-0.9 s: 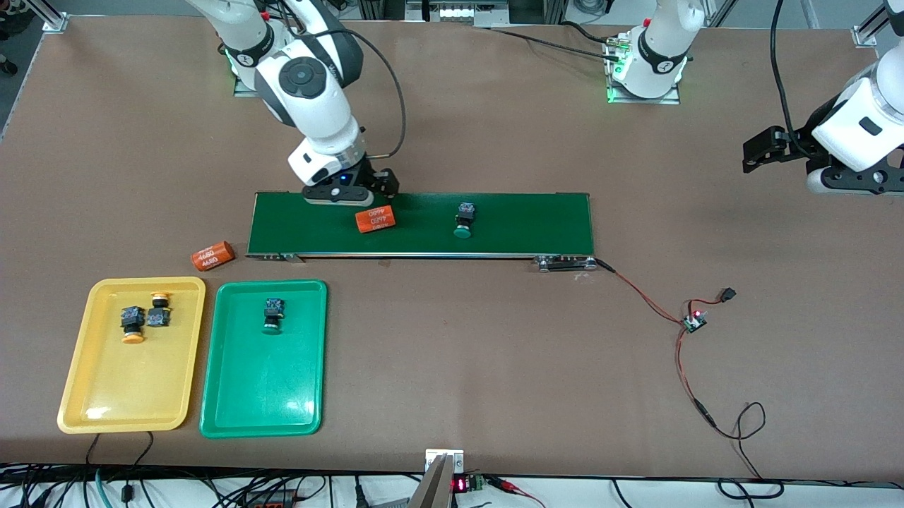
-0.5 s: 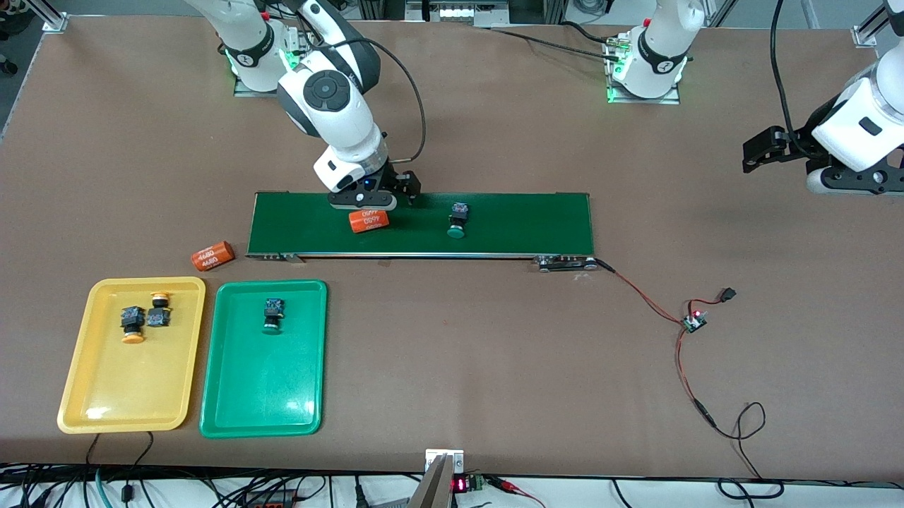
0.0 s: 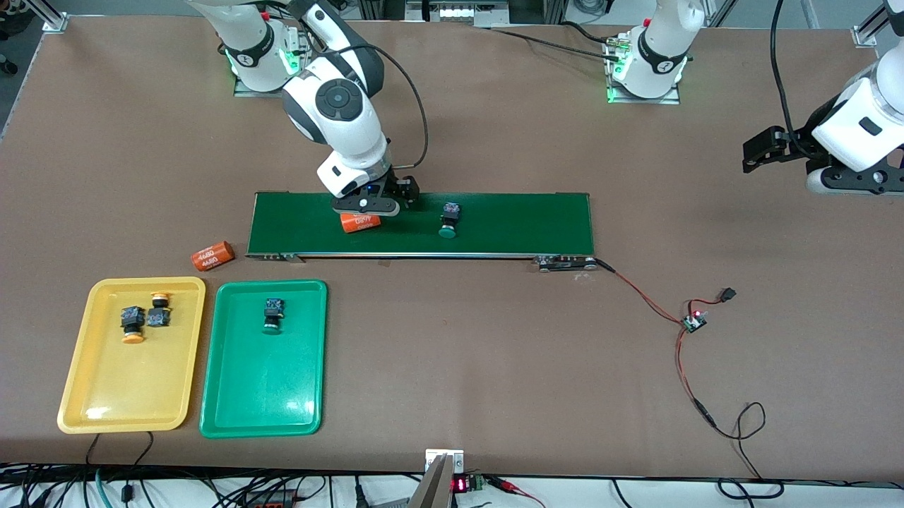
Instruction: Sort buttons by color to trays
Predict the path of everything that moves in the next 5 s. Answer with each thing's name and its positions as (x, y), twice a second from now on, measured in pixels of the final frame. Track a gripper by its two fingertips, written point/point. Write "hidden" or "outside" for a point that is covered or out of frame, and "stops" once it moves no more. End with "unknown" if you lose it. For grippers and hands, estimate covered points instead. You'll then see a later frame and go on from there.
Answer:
black push button with green cap: (449, 220) (441, 220) hidden hidden hidden hidden hidden hidden (290, 337) stops
orange cylinder: (360, 220) (352, 219) (343, 219) (334, 219) (326, 219) (318, 219) (310, 219) (303, 219) (294, 219) (285, 218) (275, 217)
robot's right gripper: (368, 202)/(406, 205) (383, 206)/(422, 210) (399, 206)/(437, 211) (398, 210)/(435, 215) (400, 217)/(423, 220) (383, 244)/(401, 247) (294, 294)/(313, 296) (260, 318)/(278, 320) (263, 334)/(287, 336) (235, 323)/(277, 328) (103, 240)/(157, 249)

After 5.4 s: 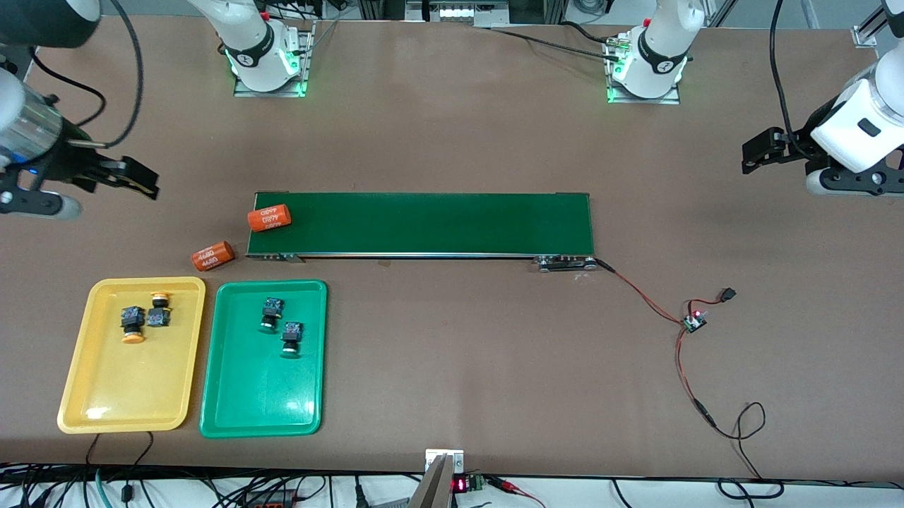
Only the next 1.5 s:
orange cylinder: (268, 217) (259, 217) (247, 219) (227, 234)
robot's right gripper: (98, 189)/(154, 196) (127, 215)/(178, 220) (132, 221)/(183, 226) (131, 221)/(182, 226)

